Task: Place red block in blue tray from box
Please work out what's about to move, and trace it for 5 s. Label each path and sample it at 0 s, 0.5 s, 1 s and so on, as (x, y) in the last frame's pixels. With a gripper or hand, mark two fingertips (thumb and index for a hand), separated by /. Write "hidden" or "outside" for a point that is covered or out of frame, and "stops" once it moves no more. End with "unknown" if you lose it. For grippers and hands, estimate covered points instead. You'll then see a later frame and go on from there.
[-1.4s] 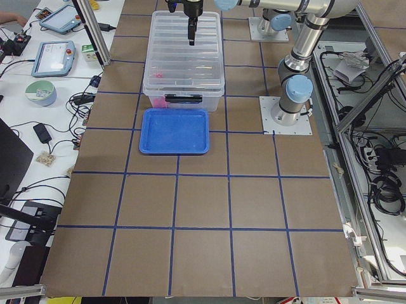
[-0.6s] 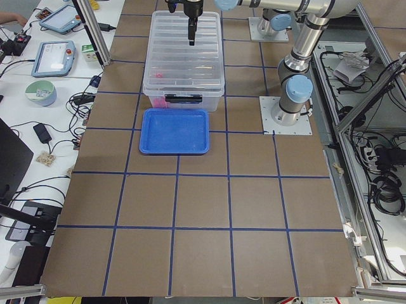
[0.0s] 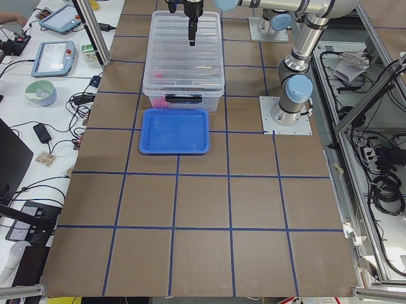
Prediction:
clear plastic box lid: (185, 51) (185, 48) (185, 44) (185, 41) (186, 35) (187, 29) (187, 25) stops
robot's left gripper: (192, 46)/(194, 33) (193, 46)/(194, 33) (193, 46)/(194, 33) (193, 46)/(194, 33) (193, 46)/(194, 33) (193, 46)/(194, 33) (192, 46)/(194, 34) (192, 47)/(193, 35) (192, 57)/(193, 44) (188, 67)/(190, 55) (189, 81)/(191, 68)
robot's right gripper: (188, 12)/(187, 3) (184, 20)/(184, 12) (184, 18)/(184, 9) (184, 13)/(185, 4) (187, 5)/outside (188, 1)/outside outside outside outside outside outside

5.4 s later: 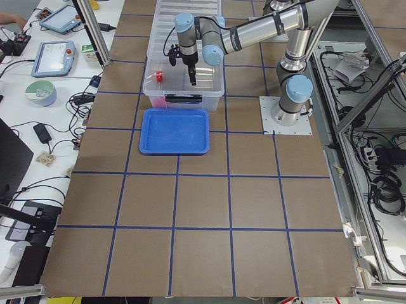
red block: hidden hidden hidden hidden hidden hidden (189, 90) (186, 92) (183, 94) (181, 107) (179, 124)
human hand: (23, 27)/(28, 24) (22, 30)/(26, 29) (21, 34)/(24, 35) (21, 34)/(24, 35) (17, 36)/(20, 37) (12, 38)/(14, 40) (8, 40)/(9, 42) outside outside outside outside
robot's left gripper: (194, 85)/(193, 73) (195, 90)/(194, 78) (196, 95)/(195, 83) (197, 98)/(196, 87) (196, 101)/(195, 90) (195, 101)/(194, 94) (189, 95)/(189, 90) (185, 77)/(185, 72) (183, 90)/(182, 84) (180, 118)/(181, 112) (178, 134)/(179, 128)

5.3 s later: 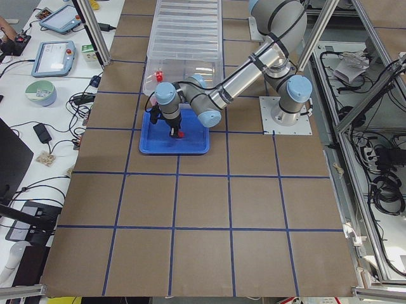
clear plastic box lid: (187, 25) (187, 25) (187, 25) (187, 25) (187, 27) (186, 30) (186, 37) (185, 44) (185, 50) stops
human hand: (15, 37)/(14, 41) (16, 36)/(16, 39) (17, 35)/(18, 37) (19, 34)/(20, 36) stops
robot's left gripper: (178, 136)/(179, 130) (175, 116)/(179, 101) (178, 66)/(182, 54) (189, 49)/(192, 37) stops
robot's right gripper: outside outside outside outside outside (193, 1)/outside (191, 6)/outside (189, 11)/(190, 3) (188, 14)/(189, 6) (184, 3)/outside outside

